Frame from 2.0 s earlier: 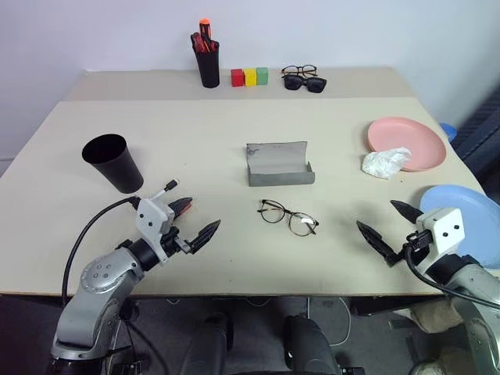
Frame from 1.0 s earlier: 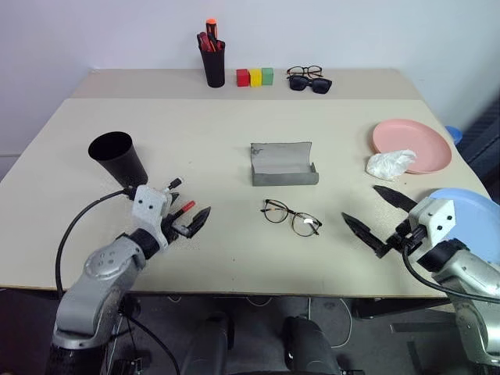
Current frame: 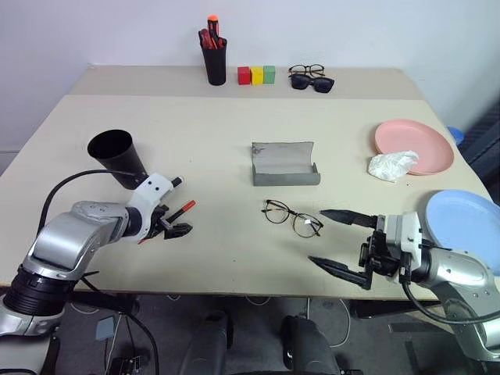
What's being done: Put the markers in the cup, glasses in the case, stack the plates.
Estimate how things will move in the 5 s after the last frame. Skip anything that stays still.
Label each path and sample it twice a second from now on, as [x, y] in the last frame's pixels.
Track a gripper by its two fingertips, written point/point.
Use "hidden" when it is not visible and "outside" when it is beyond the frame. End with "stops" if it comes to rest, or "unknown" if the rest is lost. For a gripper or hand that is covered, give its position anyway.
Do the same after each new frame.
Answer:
red and black marker: [166, 223] [166, 223] [171, 227] [173, 228] [177, 230] [169, 129] [113, 99] [102, 109] [121, 144] [121, 155] [121, 154]
blue plate: [474, 233] [474, 233] [473, 231] [471, 231] [472, 232] [470, 230] [471, 232] [472, 232] [470, 230] [465, 227] [465, 226]
left gripper: [168, 208]/[193, 227] [172, 213]/[184, 222] [180, 204]/[188, 210] [187, 195]/[193, 200] [189, 213]/[196, 219] [169, 109]/[176, 111] [100, 75]/[109, 74] [86, 84]/[94, 83] [107, 92]/[134, 94] [145, 152]/[166, 159] [166, 181]/[178, 190]
right gripper: [308, 256]/[320, 212] [308, 255]/[317, 209] [308, 248]/[318, 204] [307, 241]/[318, 199] [306, 241]/[319, 199] [298, 229]/[312, 186] [272, 205]/[285, 159] [266, 199]/[280, 152] [270, 197]/[284, 152] [272, 197]/[286, 153] [273, 198]/[287, 156]

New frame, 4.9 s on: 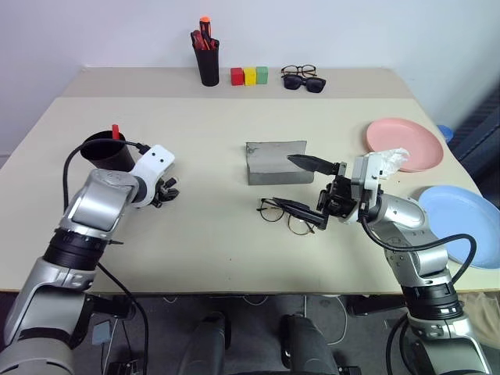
red and black marker: [122, 154] [120, 155] [123, 153] [127, 152] [128, 152] [126, 153] [128, 153] stops
white marker with black cap: [157, 193] [159, 198] [169, 108] [94, 95] [120, 160] [119, 164] [121, 165] stops
gray glasses case: [279, 164] [277, 164] [280, 164] [282, 164] [283, 164] [281, 164] [280, 162] [274, 167] [259, 177] [255, 186] [269, 192]
round thin-framed glasses: [287, 216] [285, 216] [287, 216] [290, 217] [290, 217] [289, 217] [290, 216] [292, 217] [293, 217] [295, 219] [295, 223]
left gripper: [166, 182]/[179, 191] [169, 179]/[175, 182] [181, 78]/[187, 80] [74, 64]/[84, 63] [76, 102]/[111, 102] [209, 137]/[226, 150] [265, 163]/[271, 175] [261, 177]/[263, 184] [243, 189]/[246, 195] [238, 200]/[240, 206] [251, 205]/[253, 211]
right gripper: [273, 198]/[287, 156] [275, 196]/[291, 155] [273, 194]/[290, 151] [263, 192]/[277, 146] [264, 192]/[278, 146] [296, 207]/[315, 170] [328, 225]/[353, 194] [337, 231]/[366, 202] [332, 230]/[358, 200] [327, 226]/[351, 195] [325, 224]/[350, 193]

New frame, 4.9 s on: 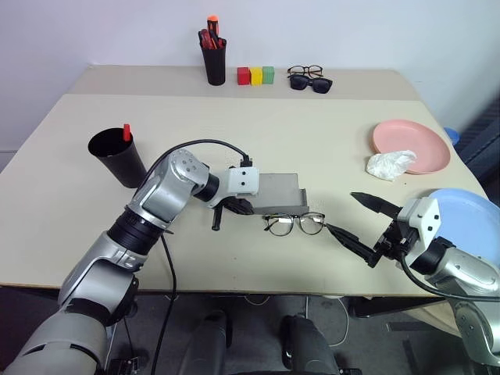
gray glasses case: [270, 195] [266, 180] [272, 185] [273, 187] [278, 198] [274, 192] [269, 186] [266, 182] stops
left gripper: [252, 207]/[254, 213] [249, 195]/[252, 202] [253, 200]/[255, 205] [254, 202]/[256, 208] [255, 212]/[257, 217] [247, 209]/[247, 223] [239, 206]/[237, 229] [220, 216]/[216, 246] [205, 227]/[202, 260] [205, 233]/[201, 267] [210, 235]/[206, 269]
right gripper: [325, 224]/[350, 193] [326, 223]/[351, 192] [332, 237]/[357, 206] [353, 245]/[380, 216] [353, 246]/[380, 216] [343, 246]/[367, 215] [334, 245]/[353, 214] [319, 242]/[333, 209] [306, 241]/[317, 210] [296, 237]/[304, 207] [289, 231]/[296, 207]

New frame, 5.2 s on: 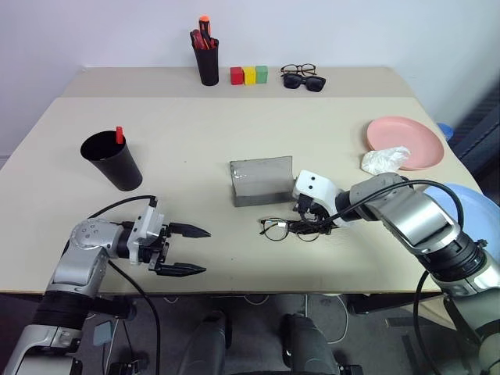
gray glasses case: [265, 182] [265, 182] [265, 182] [264, 182] [262, 182] [261, 181] [267, 183] [266, 183] [267, 183] [272, 193] [273, 195]
round thin-framed glasses: [291, 229] [292, 230] [293, 232] [288, 226] [277, 208] [266, 190] [270, 189] [270, 190] [270, 190] [271, 191] hidden
left gripper: [211, 235]/[207, 270] [212, 236]/[208, 270] [212, 236]/[208, 271] [212, 235]/[209, 270] [210, 232]/[209, 266] [209, 228]/[209, 262] [209, 172]/[218, 201] [237, 137]/[238, 140] [247, 154]/[248, 157] [266, 174]/[267, 179] [309, 175]/[309, 188]
right gripper: [287, 228]/[294, 209] [289, 227]/[294, 213] [291, 226]/[295, 218] [287, 219]/[290, 213] [276, 203]/[279, 195] [266, 188]/[267, 178] [286, 197]/[295, 164] [339, 242]/[359, 209] [340, 228]/[369, 196] [345, 216]/[377, 186] [385, 215]/[422, 196]

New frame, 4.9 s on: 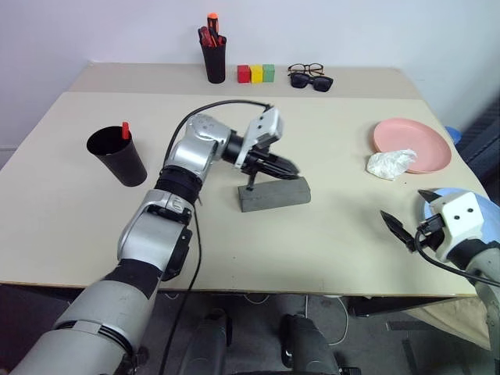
red and black marker: [129, 150] [122, 155] [122, 156] [120, 157] [118, 158] [119, 158] [120, 158] [118, 159] [113, 161] [111, 162] [116, 161]
white marker with black cap: [123, 162] [116, 167] [116, 167] [114, 168] [112, 170] [113, 170] [114, 170] [111, 170] [106, 172] [105, 174] [110, 172]
gray glasses case: [274, 195] [268, 195] [268, 195] [267, 195] stops
blue plate: [471, 230] [463, 224] [467, 210] [458, 141] [426, 114] [416, 124] [406, 134] [399, 138] [393, 136] stops
crumpled white tissue: [391, 164] [381, 161] [381, 161] [379, 160] [377, 160] [378, 161] [378, 161] [384, 147] [400, 112] [386, 138] [385, 148]
left gripper: [298, 172]/[298, 177] [341, 183]/[343, 219] [347, 179]/[349, 216] [339, 183]/[345, 220] [322, 186]/[334, 221] [313, 183]/[326, 218] [304, 181]/[319, 214] [300, 181]/[317, 213] [301, 183]/[318, 214] [282, 168]/[304, 194] [220, 180]/[245, 203]
right gripper: [380, 210]/[417, 191] [403, 229]/[435, 217] [422, 216]/[431, 213] [413, 152]/[421, 149] [384, 130]/[392, 126] [377, 146]/[386, 140] [369, 161]/[381, 153] [370, 153]/[383, 145] [383, 117]/[395, 110] [378, 113]/[396, 104] [389, 189]/[406, 178]

